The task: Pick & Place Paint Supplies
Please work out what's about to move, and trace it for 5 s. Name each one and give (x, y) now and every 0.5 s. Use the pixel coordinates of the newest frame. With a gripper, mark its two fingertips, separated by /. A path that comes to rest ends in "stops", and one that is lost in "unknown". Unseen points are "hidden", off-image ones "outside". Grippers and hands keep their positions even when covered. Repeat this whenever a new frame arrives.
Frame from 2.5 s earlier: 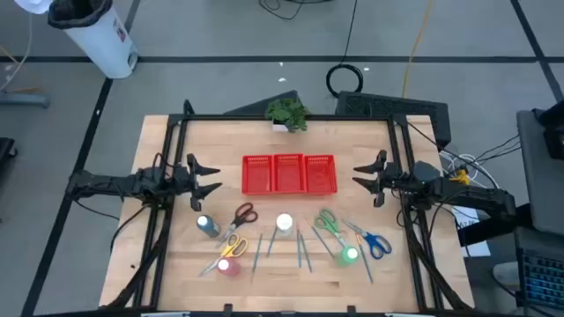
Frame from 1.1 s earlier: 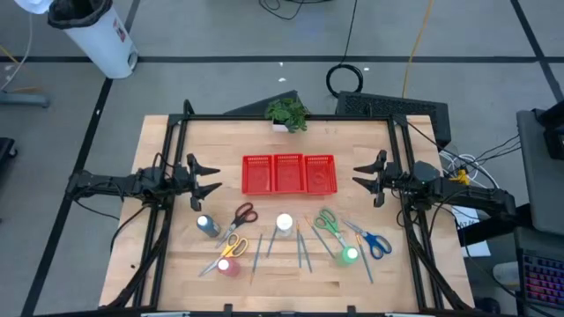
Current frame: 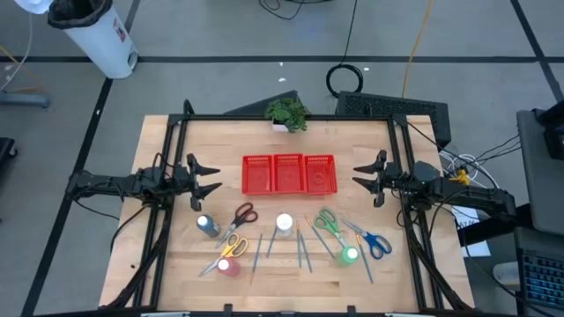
dark blue paint bottle: (209, 226) (209, 226) (209, 226) (209, 226) (209, 226) (209, 226) (209, 226) (209, 226) (209, 226) (218, 211) (231, 187)
robot's left gripper: (221, 172)/(222, 185) (221, 172)/(222, 185) (221, 172)/(222, 185) (219, 169)/(221, 182) (217, 172)/(216, 184) (224, 197)/(220, 214) (204, 214)/(208, 225) (201, 217)/(206, 228) (204, 220)/(207, 226) (207, 198)/(211, 204) (231, 166)/(234, 173)

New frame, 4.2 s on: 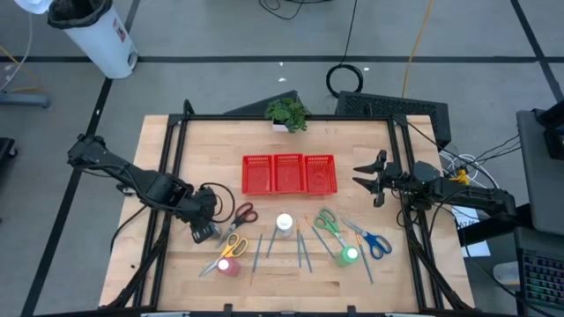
dark blue paint bottle: (210, 226) (223, 201) (236, 177) (247, 157) (250, 160) (249, 162) (248, 163) (253, 165) (258, 167) (257, 164) (259, 160)
robot's left gripper: (202, 217)/(206, 223) (216, 184)/(219, 190) (238, 158)/(241, 165) (243, 149)/(245, 155) (246, 152)/(248, 158) (244, 154)/(246, 160) (242, 156)/(244, 162) (252, 155)/(254, 161) (257, 161)/(258, 167) (248, 156)/(249, 162) (255, 149)/(256, 155)

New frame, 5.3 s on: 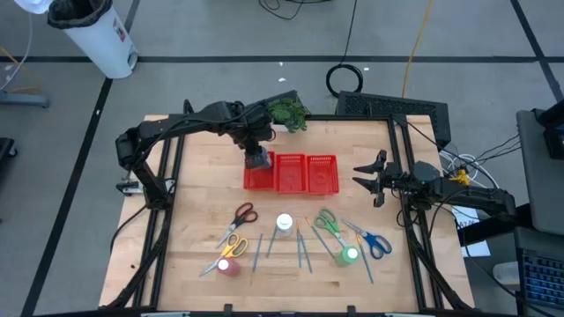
robot's left gripper: (258, 149)/(259, 155) (261, 150)/(263, 158) (263, 141)/(267, 155) (246, 139)/(250, 154) (245, 210)/(237, 230) (266, 206)/(267, 226) (263, 195)/(268, 212) (246, 188)/(253, 201) (262, 199)/(262, 215) (284, 213)/(281, 230) (285, 215)/(282, 231)

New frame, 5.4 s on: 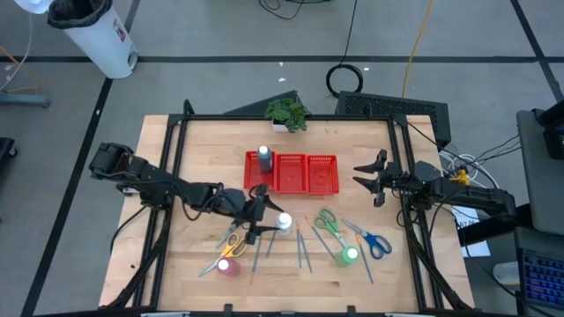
white paint bottle: (285, 224) (284, 224) (284, 225) (285, 225) (284, 222) (280, 208) (276, 194) (272, 183) (266, 181) (262, 185) (255, 189)
robot's left gripper: (284, 212)/(280, 230) (284, 215)/(279, 232) (284, 215)/(280, 233) (289, 216)/(285, 232) (291, 215)/(287, 231) (290, 218)/(286, 234) (292, 203)/(292, 217) (264, 167)/(274, 177) (245, 160)/(257, 167) (262, 172)/(271, 183) (253, 173)/(260, 185)

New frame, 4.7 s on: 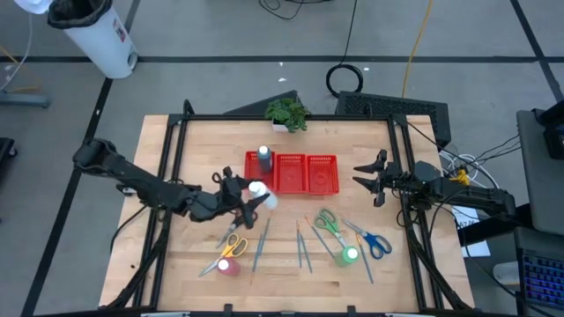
white paint bottle: (264, 195) (254, 182) (250, 164) (253, 160) (256, 161) stops
robot's left gripper: (264, 181)/(270, 193) (250, 165)/(259, 174) (249, 150)/(259, 158) (250, 146)/(261, 153) (252, 147)/(263, 153) (250, 148)/(269, 159) (253, 146)/(268, 159) (246, 144)/(259, 159) (252, 151)/(262, 163) (252, 150)/(261, 160) (256, 154)/(260, 159)

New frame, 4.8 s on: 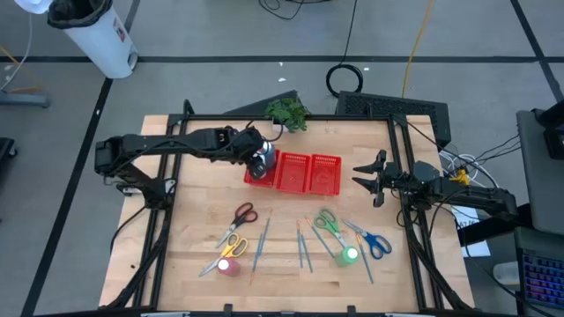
white paint bottle: (259, 164) (258, 162) (254, 156) (257, 154) (257, 151) (256, 149) stops
red plastic basket: (262, 167) (262, 167) (257, 160) stops
robot's left gripper: (254, 151)/(261, 160) (254, 152)/(258, 157) (250, 140)/(255, 144) (252, 140)/(257, 145) (252, 141)/(257, 146) (249, 136)/(258, 143) (242, 131)/(254, 143) (230, 148)/(241, 157) (231, 149)/(242, 157) (233, 149)/(243, 157) (237, 155)/(243, 159)

